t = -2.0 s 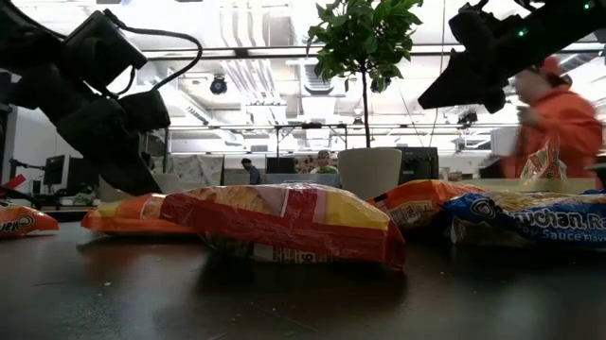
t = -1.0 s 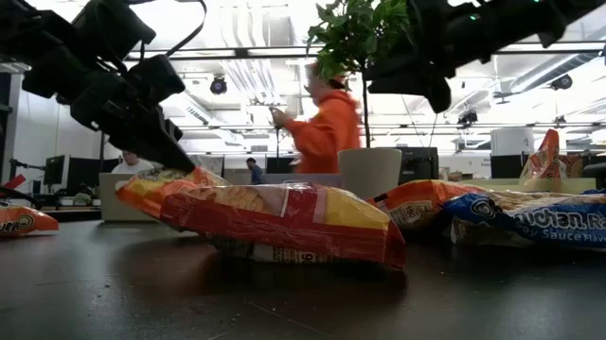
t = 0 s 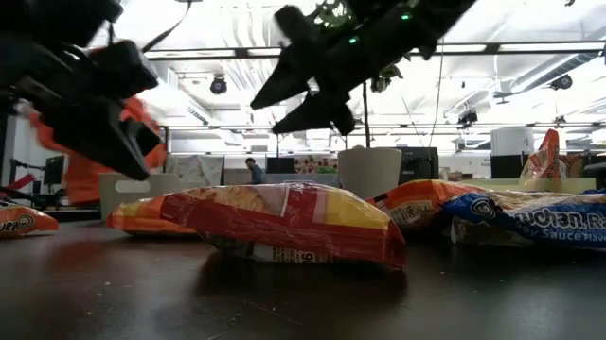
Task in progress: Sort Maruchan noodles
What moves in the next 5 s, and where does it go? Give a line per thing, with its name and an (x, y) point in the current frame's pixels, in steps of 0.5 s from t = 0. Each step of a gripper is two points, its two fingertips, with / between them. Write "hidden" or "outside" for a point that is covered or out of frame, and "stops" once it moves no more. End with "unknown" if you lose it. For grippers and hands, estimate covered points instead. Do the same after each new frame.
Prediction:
orange ramen packet: (163, 215) (163, 217) (157, 217) (152, 217) (153, 210) (155, 199) (156, 188) (202, 160) (277, 121) (382, 113) (463, 123)
left gripper: (143, 180)/(150, 174) (144, 205)/(152, 199) (135, 216)/(145, 211) (127, 218)/(137, 212) (127, 207)/(136, 200) (128, 187)/(136, 182) (129, 168)/(136, 163) (142, 113)/(148, 108) (162, 33)/(167, 27) (168, 9)/(174, 4) (170, 7)/(176, 2)
right gripper: (252, 108)/(273, 131) (236, 135)/(261, 159) (222, 154)/(246, 181) (202, 175)/(234, 200) (189, 179)/(221, 197) (183, 167)/(207, 179) (177, 155)/(192, 161) (214, 128)/(225, 132) (280, 91)/(289, 94) (381, 86)/(391, 89) (457, 97)/(467, 97)

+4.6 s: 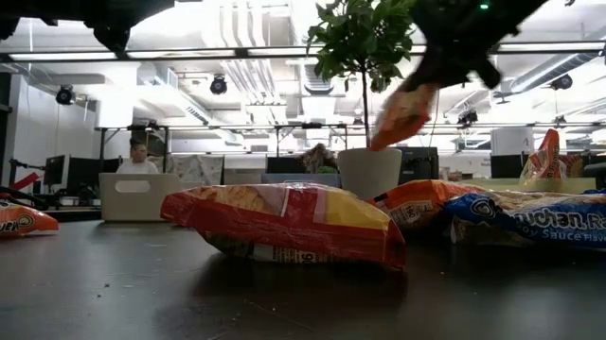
orange ramen packet: (404, 113) (478, 126) (510, 140) (512, 159) (510, 173) (507, 177) stops
left gripper: (169, 7)/(175, 2) (170, 7)/(176, 2) (174, 13)/(180, 7) (176, 18)/(182, 11) (179, 24)/(185, 17) (181, 27)/(187, 21) (181, 27)/(187, 21) (181, 27)/(187, 21) (182, 32)/(188, 26) (193, 60)/(198, 55) (204, 90)/(210, 85)
right gripper: (403, 87)/(413, 90) (471, 100)/(480, 99) (501, 116)/(509, 113) (500, 138)/(509, 135) (502, 158)/(511, 155) (498, 170)/(509, 167) (494, 162)/(507, 157) (489, 155)/(504, 147) (486, 134)/(504, 130) (442, 98)/(457, 100) (426, 86)/(439, 89)

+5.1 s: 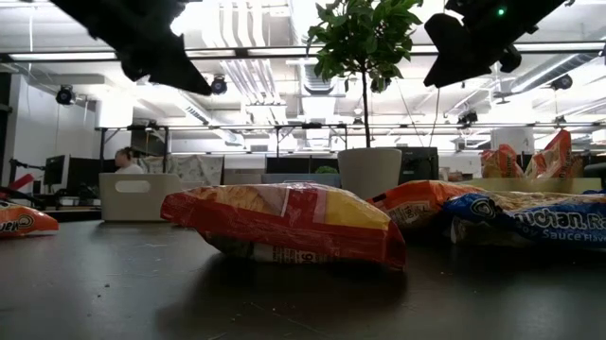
beige bin with handle slots: (139, 197) (139, 197) (143, 197) (151, 197) (154, 197) (154, 197) (147, 197) (137, 197) stops
left gripper: (206, 95)/(212, 91) (211, 153)/(220, 149) (211, 188)/(222, 183) (202, 189)/(213, 182) (205, 166)/(217, 154) (216, 179)/(222, 175) (203, 203)/(212, 201) (199, 190)/(205, 187) (203, 172)/(209, 168) (200, 168)/(213, 160) (179, 187)/(202, 174)
right gripper: (424, 85)/(437, 88) (425, 67)/(437, 70) (425, 56)/(436, 59) stops

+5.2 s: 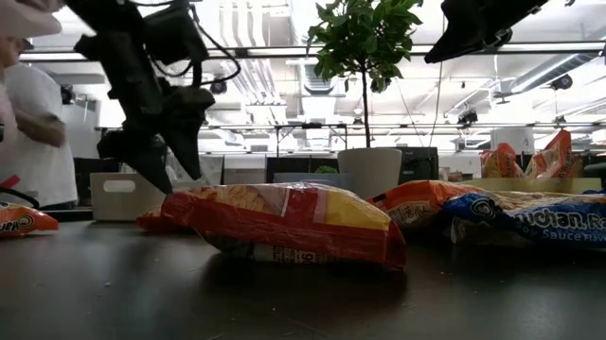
red ramen packet: (187, 216) (187, 216) (187, 216) (187, 213) (198, 177) (186, 128) (164, 119) (155, 144) (152, 151) (164, 168) (171, 171)
left gripper: (170, 195)/(198, 179) (179, 208)/(205, 195) (184, 212)/(206, 201) (186, 210)/(197, 203) (198, 160)/(205, 155) (187, 102)/(193, 98) (164, 95)/(170, 92) (156, 125)/(163, 123) (157, 135)/(163, 133) (169, 153)/(174, 151) (182, 160)/(188, 158)

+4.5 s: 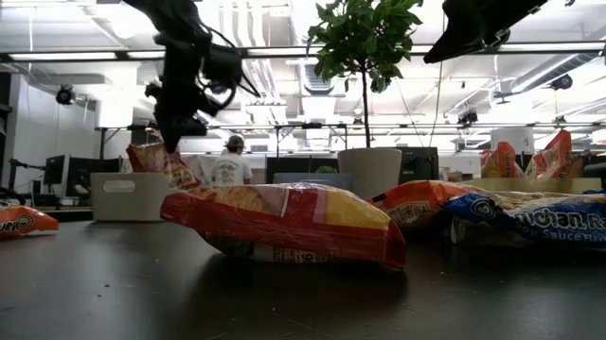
red ramen packet: (164, 168) (171, 171) (178, 173) (173, 176) (151, 182) (147, 185) stops
left gripper: (169, 153)/(174, 151) (182, 160)/(188, 158) (196, 167)/(202, 165) (210, 155)/(215, 153) (229, 117)/(235, 115) (237, 107)/(244, 101) (242, 134)/(249, 127) (244, 145)/(251, 137) (244, 179)/(251, 173) (240, 200)/(247, 193) (237, 217)/(245, 210)
right gripper: (423, 60)/(433, 63) (423, 60)/(433, 63) (423, 60)/(433, 63) (423, 60)/(433, 63) (416, 57)/(424, 61) (395, 59)/(401, 67) (360, 89)/(365, 100) (333, 119)/(342, 129) (317, 152)/(329, 163) (304, 160)/(328, 178) (293, 165)/(327, 190)

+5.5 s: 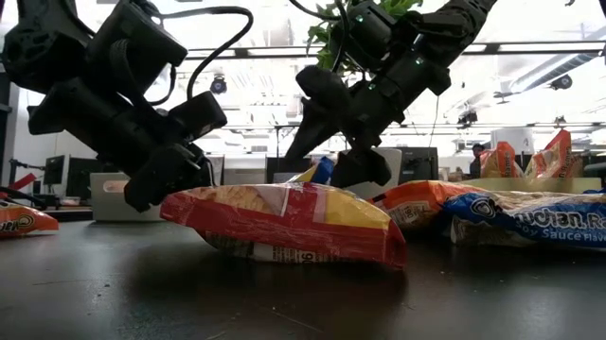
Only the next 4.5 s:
blue soy sauce ramen packet: (292, 197) (294, 198) (294, 198) (294, 177) (301, 157) (310, 139) (316, 122) (308, 108) (301, 94) (299, 92)
left gripper: (241, 217)/(249, 210) (245, 217)/(253, 210) (246, 216)/(254, 208) (233, 185)/(239, 178) (229, 138)/(235, 131) (228, 89)/(235, 81) (231, 51)/(238, 43) (248, 62)/(256, 51) (264, 72)/(273, 60) (275, 88)/(285, 78)
right gripper: (285, 161)/(326, 192) (274, 180)/(312, 201) (273, 184)/(293, 195) (275, 163)/(287, 168) (285, 145)/(296, 147) (297, 128)/(307, 127) (305, 112)/(314, 108) (299, 98)/(308, 94) (292, 83)/(301, 79) (291, 80)/(300, 76)

